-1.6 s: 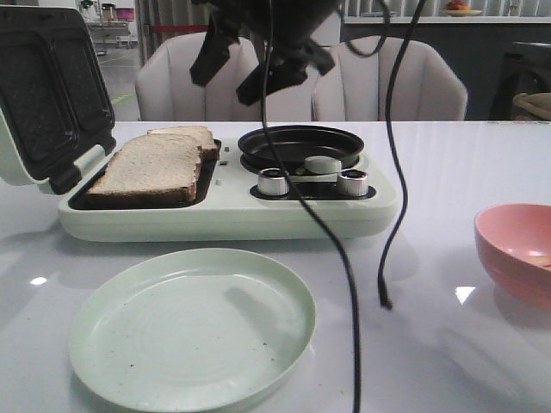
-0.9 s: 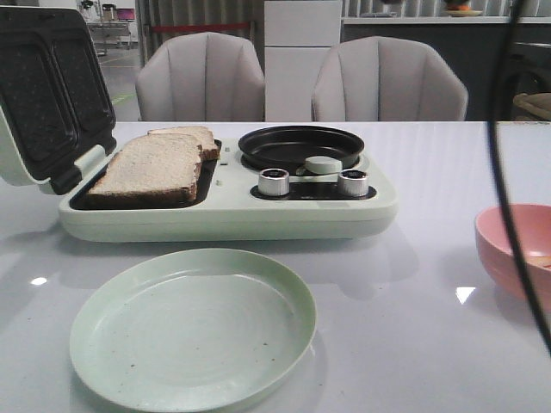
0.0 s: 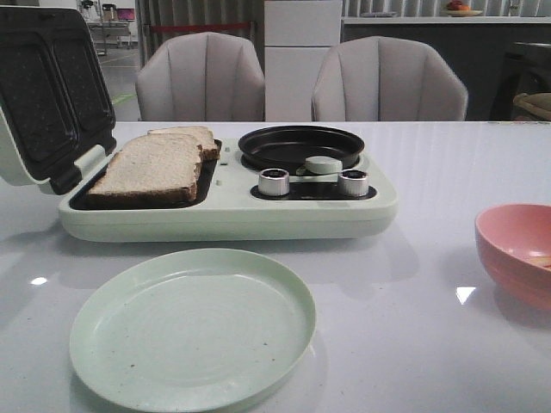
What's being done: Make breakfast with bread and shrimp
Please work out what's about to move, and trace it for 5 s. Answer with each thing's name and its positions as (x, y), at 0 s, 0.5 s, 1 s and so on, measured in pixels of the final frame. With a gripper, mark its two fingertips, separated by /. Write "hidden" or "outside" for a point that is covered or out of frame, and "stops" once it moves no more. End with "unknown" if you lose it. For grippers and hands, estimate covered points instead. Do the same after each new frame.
mint green sandwich maker lid: (51, 99) (51, 99) (51, 99) (51, 99) (57, 98) (95, 110) (141, 140) (145, 151) stops

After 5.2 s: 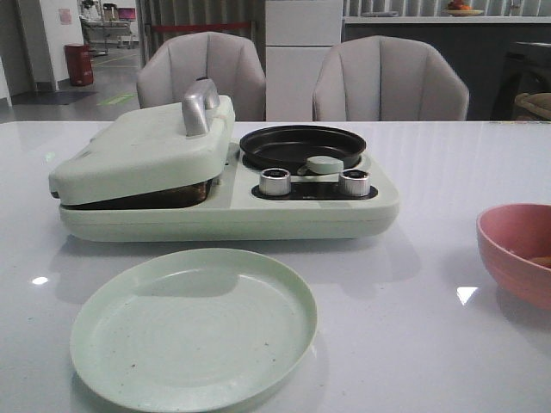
pink bowl: (527, 255) (527, 255) (482, 154) (412, 68) (334, 41) (316, 39) (330, 7) (321, 24) (315, 15) hidden hidden
orange shrimp: (542, 262) (542, 262) (478, 166) (404, 86) (338, 69) (323, 76) (332, 42) (320, 67) (312, 58) hidden (321, 158)
right gripper: outside outside outside (447, 53)/(464, 55) (343, 29)/(353, 24) (288, 45)/(293, 35) (295, 13)/(300, 4) (286, 39)/(289, 28) (282, 29)/(286, 19) outside outside

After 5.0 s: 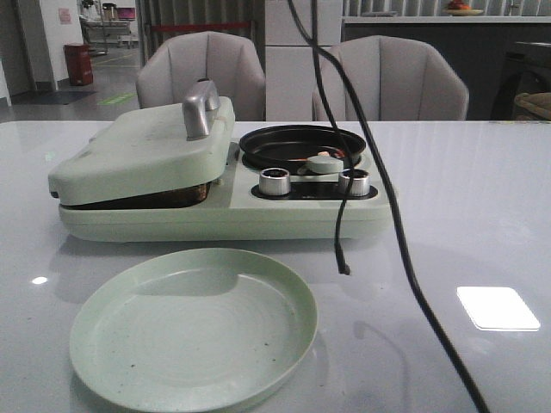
pink bowl: hidden hidden (436, 48) (494, 140) (511, 218) (508, 243) stops
right gripper: outside outside outside (533, 88)/(549, 93) outside (536, 163)/(549, 219) outside outside outside outside outside

